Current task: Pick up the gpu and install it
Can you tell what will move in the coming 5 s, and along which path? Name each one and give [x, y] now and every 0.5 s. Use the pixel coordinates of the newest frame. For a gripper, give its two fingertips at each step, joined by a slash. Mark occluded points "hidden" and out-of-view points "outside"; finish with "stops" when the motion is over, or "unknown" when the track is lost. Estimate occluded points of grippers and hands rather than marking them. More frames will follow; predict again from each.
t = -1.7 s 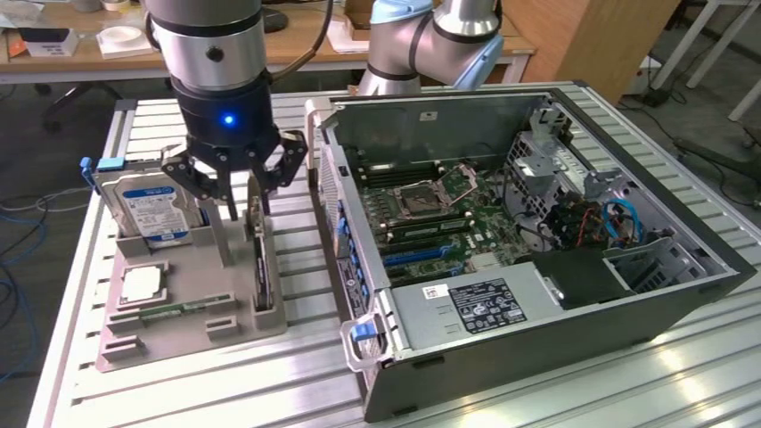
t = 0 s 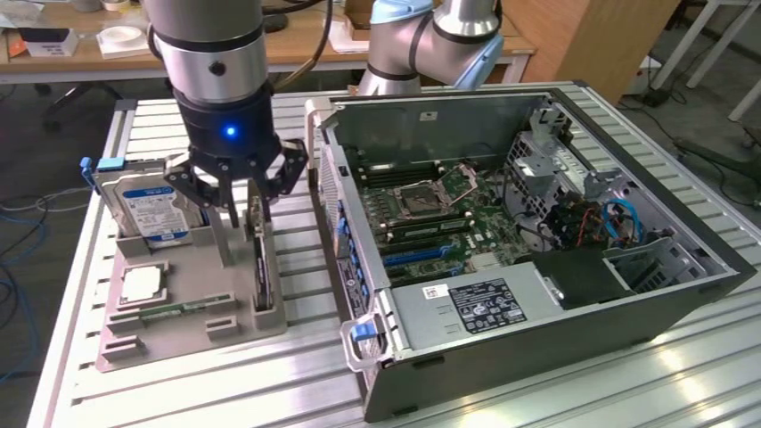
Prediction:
gripper: [266, 221]/[238, 226] [266, 223]/[238, 228] [267, 225]/[238, 231] [267, 228]/[239, 233] [267, 231]/[239, 236] [268, 233]/[240, 238] [268, 235]/[240, 240] [268, 237]/[241, 242] stops

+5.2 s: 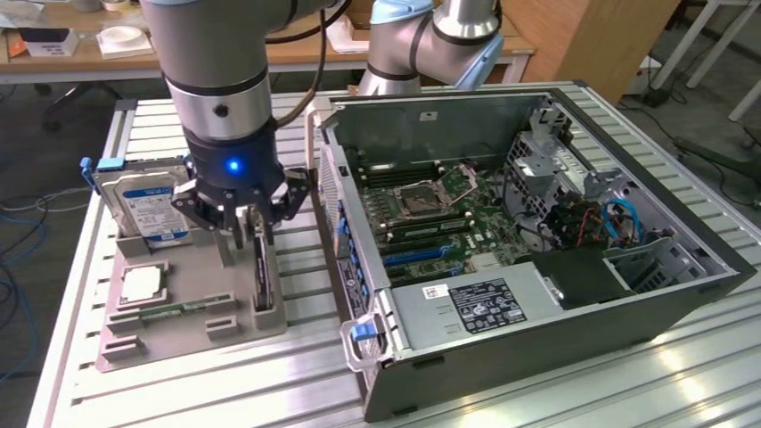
gripper: [270, 243]/[242, 247] [270, 244]/[242, 248] [270, 245]/[243, 249] [270, 246]/[243, 251] [270, 248]/[243, 252] [271, 249]/[244, 253] [271, 251]/[244, 255] [271, 253]/[244, 257] stops

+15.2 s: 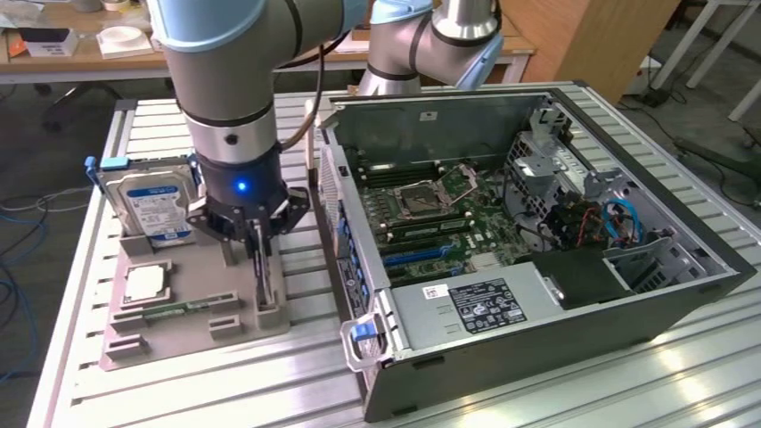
graphics card: [260, 253] [260, 251] [259, 248] [258, 246] [258, 244] [257, 242] stops
gripper: [267, 254]/[253, 256] [266, 251]/[253, 252] [266, 248]/[252, 249] [265, 244]/[251, 246] [265, 240]/[251, 242] [264, 237]/[250, 239] stops

